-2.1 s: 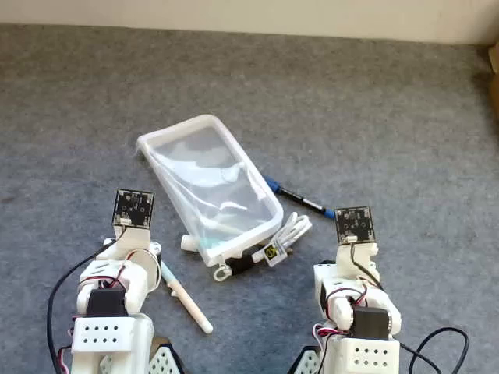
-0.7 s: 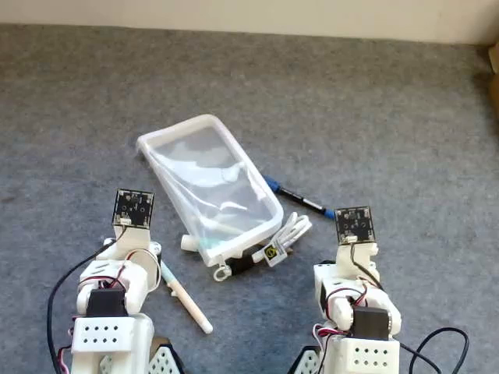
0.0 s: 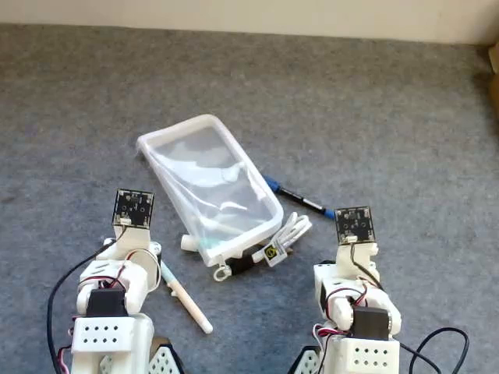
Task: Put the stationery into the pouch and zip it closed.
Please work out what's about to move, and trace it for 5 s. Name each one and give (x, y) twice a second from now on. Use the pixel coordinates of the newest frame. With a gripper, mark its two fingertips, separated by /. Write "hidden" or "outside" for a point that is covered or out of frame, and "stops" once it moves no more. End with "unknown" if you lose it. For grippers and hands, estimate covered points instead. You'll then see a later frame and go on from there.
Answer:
translucent zipper pouch: (211, 188) (211, 188) (211, 188) (211, 188) (211, 188) (210, 187) (209, 186) (208, 184) (204, 180) stops
bundled white cable with tag: (273, 244) (273, 244) (273, 244) (273, 244) (273, 244) (271, 242) (268, 240) (264, 237) (264, 235) (265, 238) (267, 242)
right gripper: (327, 263)/(334, 263) (327, 263)/(334, 263) (336, 258)/(342, 258) (343, 224)/(351, 223) (303, 235)/(315, 228) (276, 244)/(291, 232) (258, 253)/(276, 237) (240, 262)/(261, 241) (233, 259)/(252, 242) (235, 265)/(252, 248) (235, 260)/(254, 242)

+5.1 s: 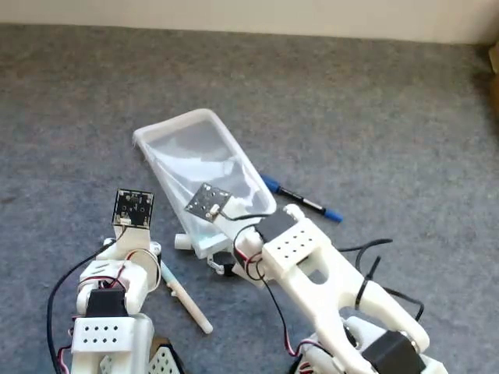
translucent zipper pouch: (205, 181) (205, 181) (205, 181) (205, 181) (206, 181) (206, 180) (206, 177) (206, 174) stops
bundled white cable with tag: (267, 242) (268, 246) (270, 249) (269, 256) (265, 266) (264, 261) (266, 258) (267, 256) (264, 254) stops
white eraser with barcode: hidden hidden (294, 236) (296, 238) (301, 243) (306, 245) stops
left gripper: (140, 253)/(147, 254) (140, 253)/(147, 254) (140, 253)/(147, 254) (140, 253)/(147, 254) (140, 253)/(147, 254) (140, 253)/(147, 254) (140, 252)/(147, 253) (140, 251)/(147, 252) (135, 232)/(151, 235) (139, 230)/(169, 238) (148, 229)/(176, 237)
right gripper: (235, 258)/(255, 240) (230, 267)/(249, 248) (228, 272)/(245, 254) (231, 270)/(243, 259) (235, 264)/(240, 259) (232, 254)/(237, 249) (232, 247)/(236, 242) (232, 242)/(236, 237) (228, 236)/(232, 231) stops

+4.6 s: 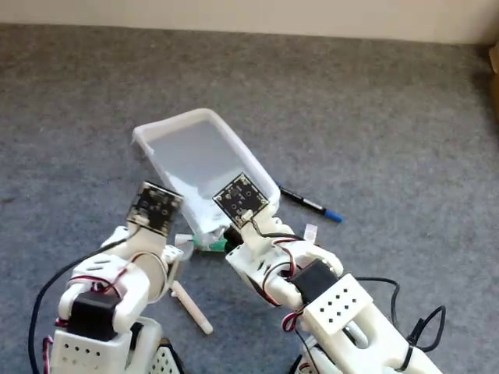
translucent zipper pouch: (206, 173) (204, 169) (203, 166) (221, 171) (205, 169) (194, 168) (195, 166) (198, 166) (187, 174) (173, 182) (167, 185)
bundled white cable with tag: (264, 253) (264, 253) (264, 253) (263, 252) (284, 241) (297, 234) (295, 235) (286, 237) (277, 243) (269, 248) (264, 250)
left gripper: (140, 229)/(173, 238) (149, 229)/(176, 237) (158, 229)/(179, 235) (166, 230)/(172, 231) (151, 224)/(157, 225) (140, 220)/(146, 221) (135, 219)/(141, 219) (132, 216)/(138, 216) (126, 216)/(132, 216) (119, 220)/(124, 219) (115, 221)/(120, 221)
right gripper: (228, 235)/(232, 231) (227, 235)/(232, 231) (227, 235)/(232, 231) (226, 235)/(231, 230) (249, 223)/(255, 219) (264, 217)/(270, 213) (263, 216)/(268, 212) (256, 217)/(262, 213) (258, 221)/(267, 215) (277, 219)/(295, 211) (286, 218)/(309, 210)

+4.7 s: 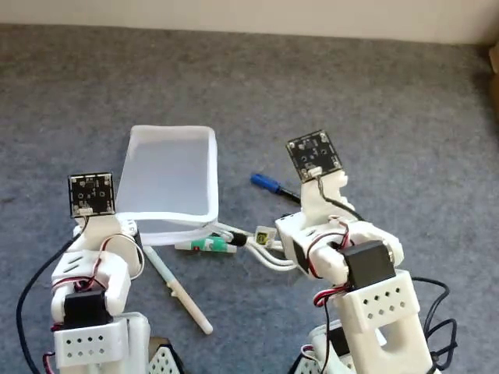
translucent zipper pouch: (168, 185) (167, 185) (166, 185) (165, 185) (165, 185) (165, 185) (166, 181) (166, 176) (173, 176) (181, 177) (189, 178)
bundled white cable with tag: (265, 249) (263, 250) (262, 250) (260, 251) (260, 251) (260, 251) (255, 251) (249, 252) (250, 246) (253, 238) (256, 231)
white eraser with barcode: hidden hidden hidden (306, 245) (306, 247) (302, 247) (302, 235) (304, 220) (299, 201) (293, 180) (287, 158)
left gripper: (115, 221)/(121, 221) (115, 221)/(120, 221) (114, 221)/(119, 221) (113, 221)/(119, 221) (113, 221)/(119, 221) (113, 221)/(119, 221) (111, 216)/(116, 216) (108, 209)/(114, 209) (114, 200)/(119, 200) (122, 190)/(127, 190) (129, 180)/(135, 180)
right gripper: (284, 218)/(306, 209) (287, 218)/(312, 210) (290, 218)/(318, 212) (294, 221)/(324, 217) (297, 233)/(323, 231) (296, 234)/(312, 234) (296, 222)/(310, 222) (297, 206)/(311, 206) (291, 188)/(307, 187) (284, 169)/(302, 167) (277, 150)/(297, 147)

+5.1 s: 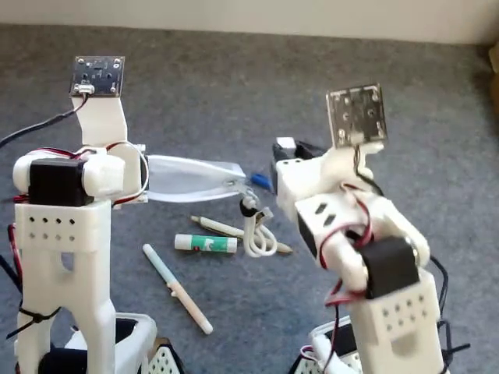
translucent zipper pouch: (191, 178) (191, 178) (191, 178) (191, 178) (192, 181) (192, 180) (191, 177) (185, 177) (176, 177) (167, 177) (160, 177)
bundled white cable with tag: (257, 229) (256, 229) (256, 229) (255, 229) (251, 234) (252, 233) (251, 227) (244, 223) (237, 220) (230, 217) (225, 214)
white eraser with barcode: (286, 154) (242, 157) (198, 159) (186, 164) (187, 178) (187, 181) (187, 183) (189, 182) hidden hidden hidden
left gripper: (131, 178)/(136, 178) (130, 177)/(136, 177) (130, 176)/(135, 176) (130, 176)/(136, 176) (132, 176)/(138, 176) (132, 176)/(137, 176) (129, 176)/(134, 176) (124, 176)/(129, 176) (116, 178)/(121, 177) (108, 179)/(113, 178) (101, 180)/(107, 179)
right gripper: (275, 146)/(296, 143) (230, 151)/(251, 144) (185, 157)/(206, 145) (172, 163)/(191, 150) (173, 179)/(188, 163) (181, 185)/(196, 165) (211, 181)/(229, 160) (243, 169)/(263, 153) (248, 173)/(271, 157) (253, 176)/(278, 162) (257, 182)/(282, 168)

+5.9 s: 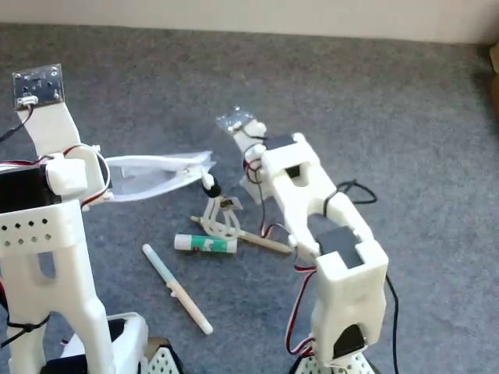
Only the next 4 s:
blue and black marker: hidden (285, 210) (286, 205) (291, 198) (290, 191) (263, 189) (229, 187) (183, 185) (141, 177)
right gripper: (261, 196)/(281, 182) (263, 194)/(272, 186) (265, 185)/(275, 178) (271, 165)/(281, 160) (269, 154)/(281, 149) (240, 161)/(257, 152) (206, 171)/(225, 159) (160, 171)/(179, 152) (115, 176)/(130, 154)

